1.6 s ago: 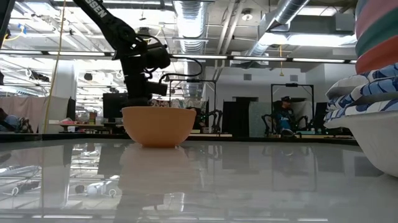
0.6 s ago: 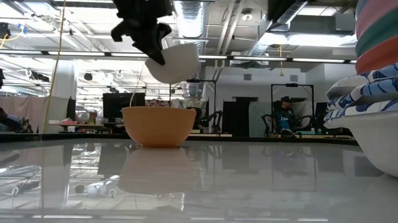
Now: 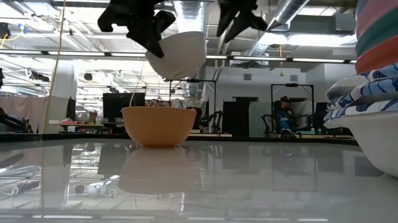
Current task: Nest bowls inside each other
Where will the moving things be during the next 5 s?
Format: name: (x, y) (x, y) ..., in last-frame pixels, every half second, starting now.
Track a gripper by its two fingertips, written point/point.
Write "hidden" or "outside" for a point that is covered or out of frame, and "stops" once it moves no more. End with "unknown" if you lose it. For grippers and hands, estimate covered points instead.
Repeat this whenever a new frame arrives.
white plastic bowl: (177, 56) (176, 68) (175, 80) (178, 75) (188, 68) (193, 64) (197, 63) (200, 62) (203, 55) (201, 43) (199, 32)
robot's left gripper: (166, 53)/(166, 53) (153, 60)/(153, 60) (151, 77)/(151, 77) (152, 74)/(152, 74) (161, 70)/(161, 70) (166, 67)/(166, 67) (171, 64)/(171, 64) (174, 62)/(174, 62) (178, 60)/(173, 62) (179, 58)/(171, 62) (181, 31)/(174, 37)
robot's right gripper: (219, 35)/(226, 40) (206, 36)/(220, 47) (200, 50)/(214, 59) (200, 50)/(211, 60) (203, 52)/(214, 61) (207, 54)/(217, 62) (212, 57)/(218, 63) (215, 60)/(217, 61) (215, 60)/(216, 60) stops

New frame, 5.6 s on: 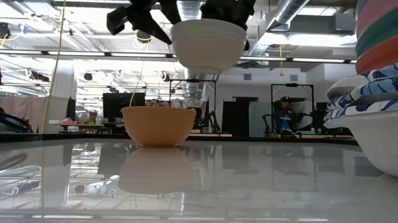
white plastic bowl: (208, 46) (225, 49) (241, 51) (274, 31) (303, 23) (329, 18) (345, 13) (344, 9) (347, 5) hidden hidden
robot's left gripper: (186, 31)/(175, 40) (185, 13)/(174, 25) outside outside outside outside outside outside outside outside outside
robot's right gripper: (216, 60)/(217, 60) (220, 65)/(220, 65) (239, 64)/(239, 64) (277, 38)/(277, 38) (304, 30)/(304, 30) (337, 36)/(337, 36) (360, 32)/(360, 33) (355, 28)/(356, 28) (371, 14)/(371, 15) outside outside

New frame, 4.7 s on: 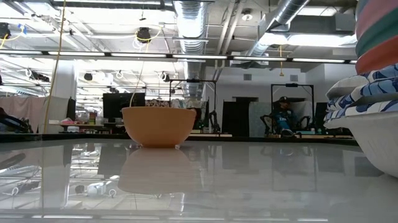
robot's left gripper: outside outside outside outside outside outside (143, 20)/(146, 13) (150, 63)/(156, 59) (155, 101)/(159, 99) (157, 110)/(161, 109) (146, 124)/(148, 124)
robot's right gripper: outside outside outside outside outside outside outside (379, 18)/(386, 34) (375, 20)/(383, 35) stops

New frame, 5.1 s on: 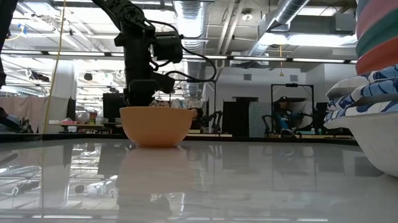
orange bowl: (157, 126) (159, 114) (183, 84) (196, 67) (196, 66) (196, 66) (202, 63) (208, 61) (218, 59) (242, 58) (266, 57)
robot's left gripper: (147, 124)/(147, 124) (151, 115)/(151, 115) (175, 84)/(175, 84) (186, 70)/(186, 70) (185, 70)/(185, 70) (185, 69)/(185, 69) (187, 68)/(187, 68) (192, 65)/(194, 63) (190, 51)/(193, 43) (179, 32)/(182, 23) (172, 31)/(175, 21)
robot's right gripper: (374, 20)/(382, 35) (352, 33)/(369, 44) (290, 40)/(308, 52) (257, 35)/(270, 49) (235, 42)/(247, 56) (221, 55)/(234, 65) (225, 64)/(232, 69) (234, 71)/(234, 71) (235, 70)/(235, 71) (241, 73)/(241, 73) (273, 60)/(273, 60)

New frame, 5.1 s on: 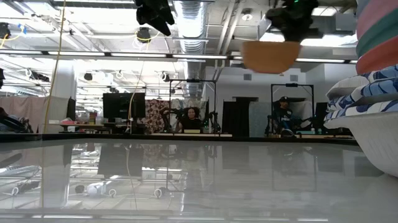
orange bowl: (271, 57) (318, 33) (337, 9) (358, 2) hidden hidden hidden hidden hidden hidden hidden
stack of blue and white paper bowls: (372, 115) (372, 115) (372, 115) (389, 104) stops
robot's left gripper: (172, 31)/(175, 21) (172, 30)/(175, 20) (172, 30)/(175, 20) (172, 30)/(175, 20) (178, 25)/(181, 12) (180, 27)/(184, 15) stops
robot's right gripper: (283, 57)/(283, 57) (334, 41)/(335, 41) (365, 16)/(365, 16) outside outside outside outside outside outside outside outside

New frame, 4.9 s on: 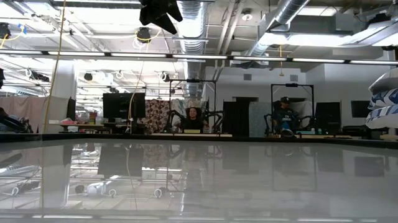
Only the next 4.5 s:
robot's left gripper: (179, 29)/(183, 18) (179, 29)/(183, 18) (179, 29)/(183, 18) (179, 29)/(183, 18) (179, 28)/(183, 18) (187, 7)/outside outside outside outside outside

